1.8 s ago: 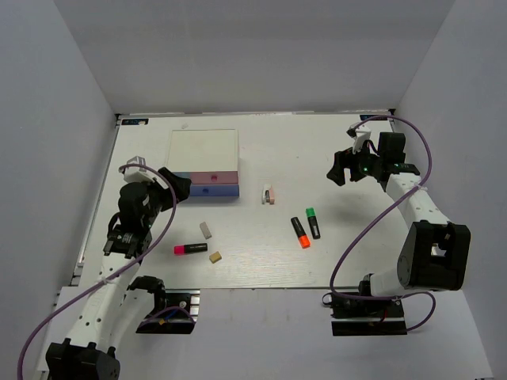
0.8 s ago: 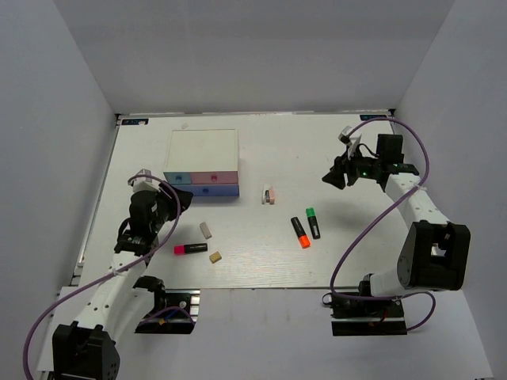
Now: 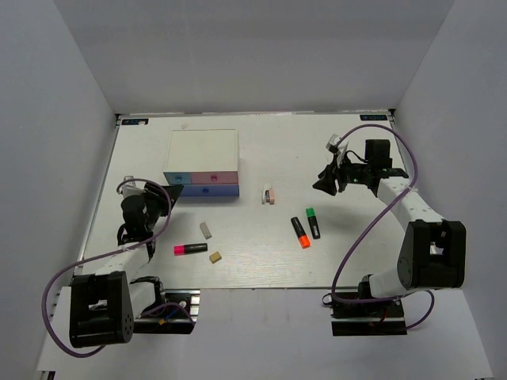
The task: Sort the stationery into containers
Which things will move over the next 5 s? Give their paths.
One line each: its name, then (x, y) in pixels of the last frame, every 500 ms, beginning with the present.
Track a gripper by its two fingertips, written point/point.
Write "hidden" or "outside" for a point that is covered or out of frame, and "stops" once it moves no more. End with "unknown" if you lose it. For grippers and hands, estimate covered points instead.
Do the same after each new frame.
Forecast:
robot's left gripper: (177, 191)/(181, 185) (176, 187)/(180, 180) (178, 184)/(180, 178) (176, 180)/(179, 174) (178, 177)/(179, 175) (178, 194)/(180, 191) (177, 207)/(184, 195) (173, 215)/(185, 204) (172, 229)/(185, 214) stops
robot's right gripper: (313, 185)/(318, 176) (312, 188)/(317, 179) (312, 188)/(317, 179) (312, 190)/(317, 181) (313, 190)/(317, 181) (312, 191)/(317, 182) (308, 198)/(312, 185) (302, 204)/(306, 193) (282, 193)/(290, 175) (272, 178)/(279, 171) (263, 184)/(278, 178)

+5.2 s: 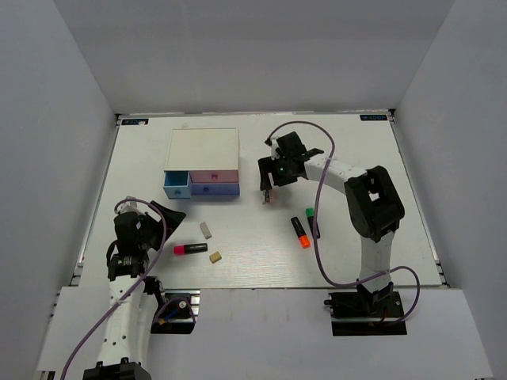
pink and white mini stapler: (269, 195) (268, 196) (262, 202) (262, 202) (263, 198) (258, 192) (231, 174) (192, 179) (171, 178) (169, 170) (173, 174)
robot's right gripper: (261, 189)/(277, 184) (262, 193)/(272, 191) (266, 189)/(270, 187) (258, 193)/(275, 184) (255, 203)/(265, 196) (265, 196)/(270, 191) (225, 175)/(226, 167) (183, 180)/(182, 171) (172, 181)/(172, 172) (170, 175)/(170, 165) (174, 179)/(173, 168)

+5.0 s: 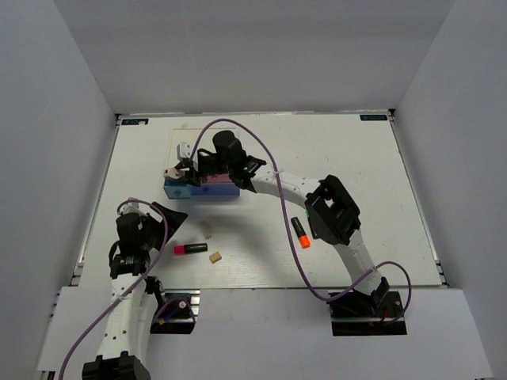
pink and white mini stapler: (173, 174) (178, 184) (178, 184) (178, 184) hidden hidden hidden hidden hidden hidden hidden
robot's left gripper: (172, 230)/(185, 215) (172, 231)/(185, 215) (177, 219)/(181, 215) (178, 206)/(181, 202) (178, 194)/(181, 191) (178, 184)/(180, 180) (180, 194)/(187, 186) (201, 193)/(209, 190) (215, 186)/(225, 183) (211, 180)/(220, 175) (220, 179)/(223, 178)
robot's right gripper: (174, 180)/(174, 169) (176, 187)/(176, 168) (176, 169)/(176, 169) (230, 156)/(231, 154) (262, 168)/(263, 166) (272, 172)/(278, 162) (274, 182)/(287, 165) (289, 174)/(290, 173) (293, 174)/(295, 172) stops

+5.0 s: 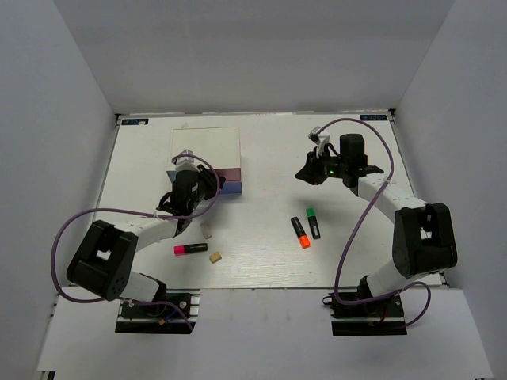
pink drawer: (217, 175) (216, 176) (215, 176) (215, 176) (215, 176) (215, 176) (213, 181) stops
robot's left gripper: (220, 179)/(223, 178) (217, 182)/(220, 181) (214, 190)/(215, 189) (211, 187)/(220, 183) (213, 179)/(218, 177) (214, 180)/(218, 178) (213, 190)/(216, 189) (213, 197)/(217, 195) (206, 207)/(222, 202) (194, 216)/(207, 209) (187, 231)/(200, 218)
robot's right gripper: (296, 175)/(298, 174) (296, 175)/(298, 174) (295, 176)/(299, 173) (295, 177)/(300, 173) (295, 177)/(300, 172) (294, 179)/(301, 173) (294, 180)/(301, 173) (294, 182)/(302, 174) (296, 191)/(309, 179) (312, 206)/(324, 199) (306, 221)/(320, 213)

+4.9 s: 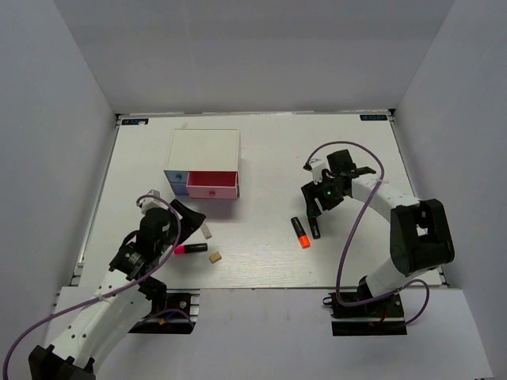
green-capped highlighter: (313, 223) (313, 223) (309, 217) (253, 156) (213, 166) (213, 172) (215, 183) stops
pink-capped highlighter: (191, 249) (191, 249) (191, 249) (191, 249) (191, 249) (191, 249) (191, 249) (191, 249) (191, 249) (190, 249) (194, 208)
robot's left gripper: (189, 227)/(203, 215) (184, 236)/(193, 219) (183, 251)/(192, 230) (182, 255)/(191, 233) (183, 255)/(191, 232) (184, 255)/(192, 232) (185, 255)/(194, 234) (187, 257)/(194, 239) (189, 256)/(195, 243) (190, 254)/(194, 247) (190, 214)/(194, 207)
robot's right gripper: (308, 215)/(322, 207) (306, 223)/(317, 216) (305, 217)/(310, 213) (249, 155)/(251, 148) (206, 168)/(206, 160) (209, 174)/(208, 166) (219, 188)/(218, 171) (248, 177)/(253, 156) (262, 186)/(269, 166) (269, 188)/(278, 164) (276, 180)/(283, 167)

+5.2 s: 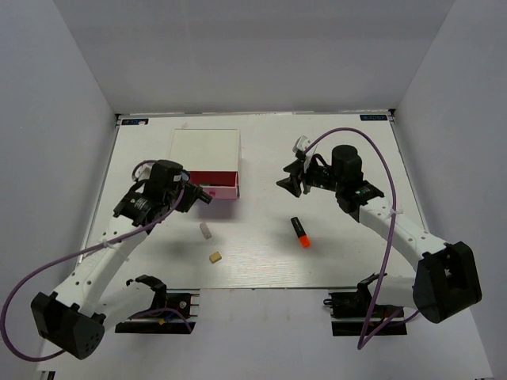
pink-capped highlighter: (196, 192) (207, 176) (214, 170) (214, 175) stops
orange-capped highlighter: (300, 233) (300, 233) (300, 233) (300, 233) (300, 233) (301, 233) (305, 236) (310, 239) (303, 226) (269, 172) (238, 157)
robot's left gripper: (196, 195)/(200, 188) (209, 178)/(213, 170) (217, 175)/(219, 167) (215, 184)/(219, 170) (215, 176)/(223, 158) (206, 186)/(225, 176) (196, 206)/(217, 198) (195, 216)/(216, 208) (196, 215)/(217, 208) (192, 221)/(213, 214) (191, 225)/(212, 217)
robot's right gripper: (277, 181)/(284, 169) (280, 185)/(288, 173) (282, 185)/(290, 172) (283, 186)/(291, 172) (285, 197)/(293, 185) (292, 221)/(302, 211) (293, 225)/(303, 216) (300, 230)/(303, 226) (291, 222)/(294, 217) (253, 153)/(256, 147) (212, 150)/(213, 143)

